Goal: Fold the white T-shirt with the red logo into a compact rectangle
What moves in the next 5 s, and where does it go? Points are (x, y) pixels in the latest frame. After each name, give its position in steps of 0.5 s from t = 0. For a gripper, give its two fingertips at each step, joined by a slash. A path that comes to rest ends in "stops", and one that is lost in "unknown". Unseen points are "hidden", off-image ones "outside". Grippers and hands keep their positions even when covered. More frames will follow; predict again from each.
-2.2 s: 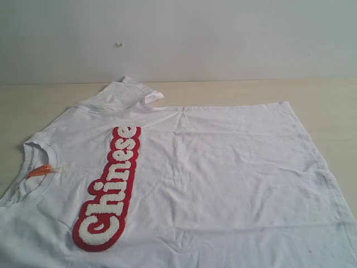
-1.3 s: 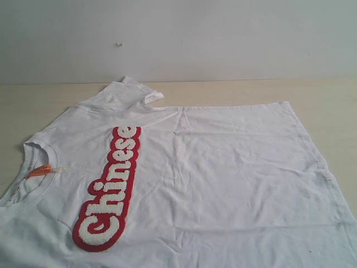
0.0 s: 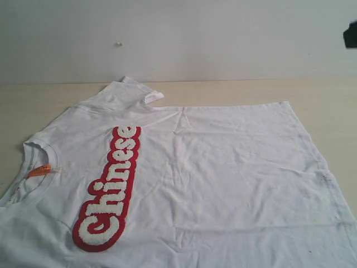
robot's left gripper: outside (9, 166)/(9, 171) (12, 106)/(17, 159) (15, 118)/outside (29, 156)/(1, 204) (30, 159)/(8, 205) (32, 165)/(9, 209) (33, 175)/(9, 217) (32, 179)/(8, 220) stops
robot's right gripper: (347, 37)/(347, 37) (327, 140)/(337, 127) (326, 141)/(334, 127) (325, 140)/(334, 125) (324, 140)/(333, 125) (324, 139)/(332, 124) (324, 138)/(332, 123) (324, 138)/(332, 123) (324, 138)/(332, 123) (320, 135)/(329, 120) (325, 123)/(334, 107)

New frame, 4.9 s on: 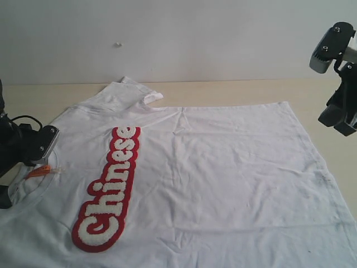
robot's right gripper: (322, 123)/(331, 108) (339, 136)/(345, 102) (335, 139)/(342, 92) outside (352, 176)/(330, 139) (322, 177)/(307, 146) (324, 182)/(309, 151) (323, 182)/(308, 151) (323, 181)/(309, 151) (321, 168)/(319, 165) (321, 168)/(319, 165)

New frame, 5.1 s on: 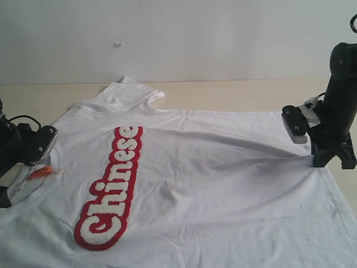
robot's left gripper: (32, 177)/(7, 218) (32, 177)/(7, 218) (32, 180)/(7, 221) (32, 180)/(7, 221) (32, 180)/(7, 221) (32, 180)/(7, 221) (32, 177)/(7, 218) (25, 188)/(12, 208) (21, 192)/(20, 195) stops

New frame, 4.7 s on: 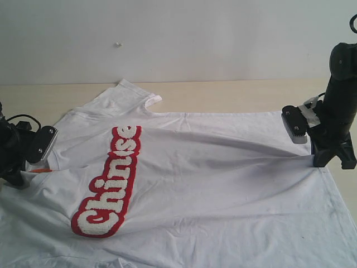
white T-shirt with red logo: (175, 187) (175, 187) (176, 187) (177, 187) (164, 166) (156, 103) (146, 75) (133, 69) (134, 111) (136, 132) (134, 118)
robot's left gripper: (21, 192)/(20, 195) (21, 193)/(20, 196) (21, 193)/(20, 195) (21, 191)/(19, 194) (2, 140)/(1, 143) outside outside outside outside outside outside
robot's right gripper: (321, 168)/(320, 165) (321, 168)/(320, 165) (321, 168)/(320, 165) (325, 167)/(324, 165) (335, 110)/(334, 107) outside outside outside outside (334, 62)/(336, 59) (326, 46)/(329, 43)

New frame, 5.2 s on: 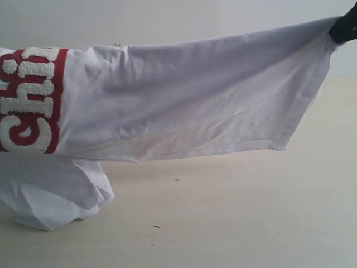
white T-shirt with red logo: (133, 111) (135, 122) (141, 143) (147, 164) (141, 162) (142, 161) (141, 162) (137, 162) (133, 161) stops
robot's left gripper: outside outside outside (23, 78)/(41, 101) (9, 81)/(37, 92) (45, 144)/(59, 152) (60, 184)/(61, 184) (56, 181)/(57, 181) (59, 132)/(59, 132) (34, 136)/(34, 136) (33, 116)/(33, 116)
robot's right gripper: (334, 36)/(336, 34) outside (312, 111)/(315, 109) (286, 87)/(306, 77) (277, 130)/(277, 130) (281, 138)/(281, 138) (281, 138)/(281, 138) (280, 137)/(280, 137) (272, 113)/(272, 113) (269, 122)/(269, 122) (266, 108)/(266, 108)

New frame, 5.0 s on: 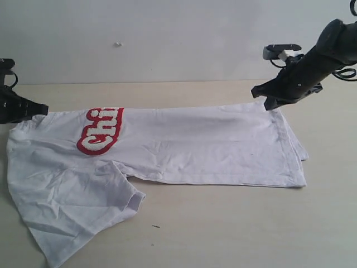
white T-shirt with red logo: (131, 161) (131, 161) (132, 162) (132, 162) (132, 162) (133, 161) (137, 154) (142, 148) (142, 149) (141, 153) (141, 157)
robot's left gripper: (33, 116)/(33, 116) (81, 119)/(81, 119) (54, 124)/(55, 124) (45, 95)/(46, 95) (37, 97)/(37, 97) (30, 91)/(30, 91) (27, 89)/(28, 89) (23, 85)/(23, 85) (30, 91)/(30, 91) (31, 90)/(32, 90) (71, 132)/(71, 132)
robot's right gripper: (266, 108)/(266, 108) (257, 116)/(257, 116) (273, 115)/(273, 115) (283, 109)/(283, 109) (274, 113)/(295, 116) (266, 111)/(273, 112) (265, 60)/(266, 60) (269, 63)/(284, 63) (281, 118)/(281, 118) (290, 147)/(290, 147) (285, 123)/(285, 123)

